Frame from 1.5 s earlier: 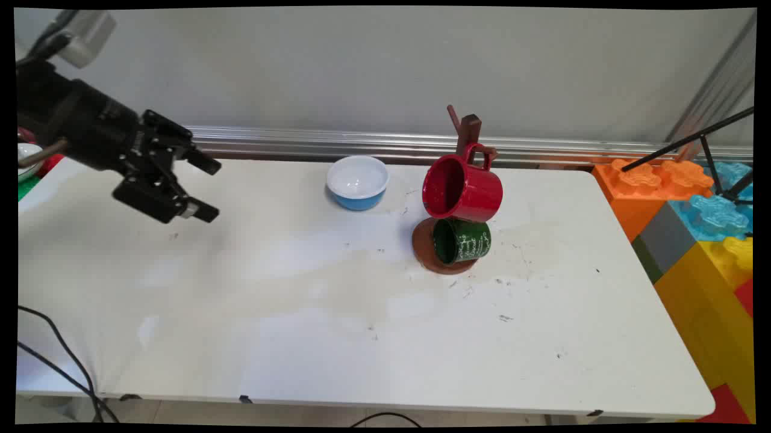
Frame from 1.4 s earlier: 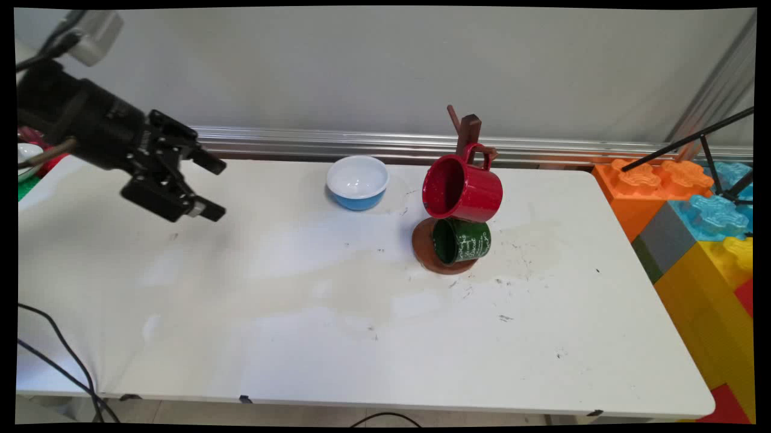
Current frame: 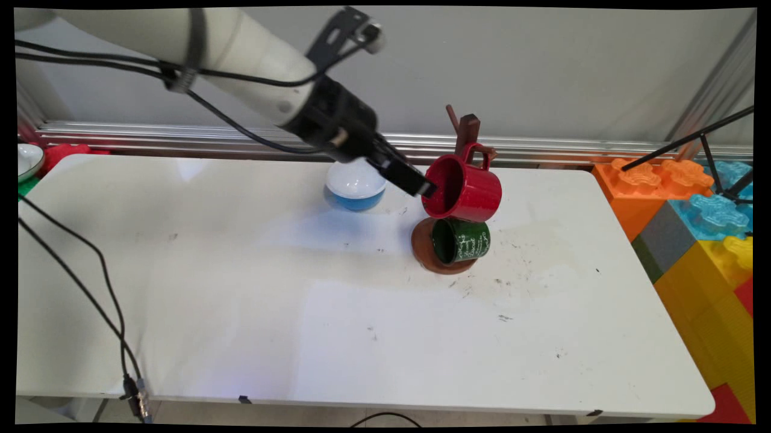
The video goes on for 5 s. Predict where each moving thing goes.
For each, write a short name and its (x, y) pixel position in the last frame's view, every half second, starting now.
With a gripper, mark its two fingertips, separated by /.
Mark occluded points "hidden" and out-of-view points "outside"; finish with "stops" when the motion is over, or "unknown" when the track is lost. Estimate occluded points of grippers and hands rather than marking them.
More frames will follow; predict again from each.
red mug: (463, 186) (463, 186) (463, 186) (463, 186) (464, 183) (469, 182) (476, 185) (467, 189) (430, 194) (370, 197) (335, 210)
black robot gripper: (434, 191)/(419, 176) (460, 202)/(441, 182) (486, 213)/(462, 188) (490, 212)/(476, 197) (484, 204)/(479, 198) (487, 203)/(484, 198) (494, 206)/(491, 201) (484, 214)/(481, 209) (433, 221)/(433, 215) (366, 225)/(367, 219) (329, 236)/(330, 230)

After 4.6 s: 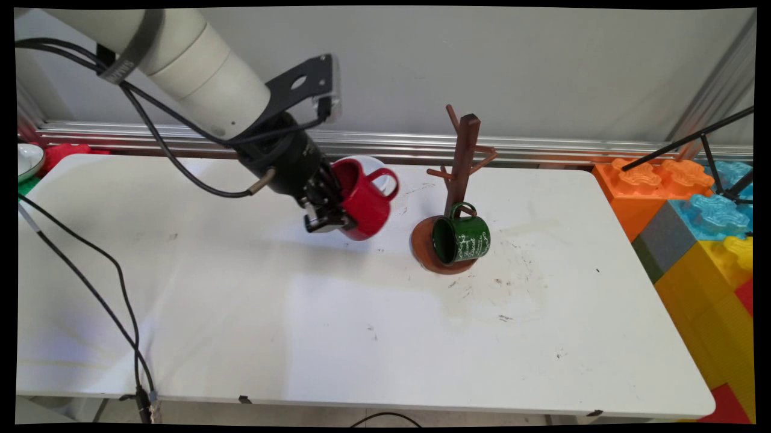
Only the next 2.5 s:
red mug: (358, 197) (330, 213) (332, 222) (337, 230) (341, 239) (343, 244)
black robot gripper: (352, 226)/(353, 220) (324, 239)/(325, 233) (326, 246)/(327, 240) (330, 252)/(332, 247) (334, 262)/(336, 256) (336, 268)/(339, 262)

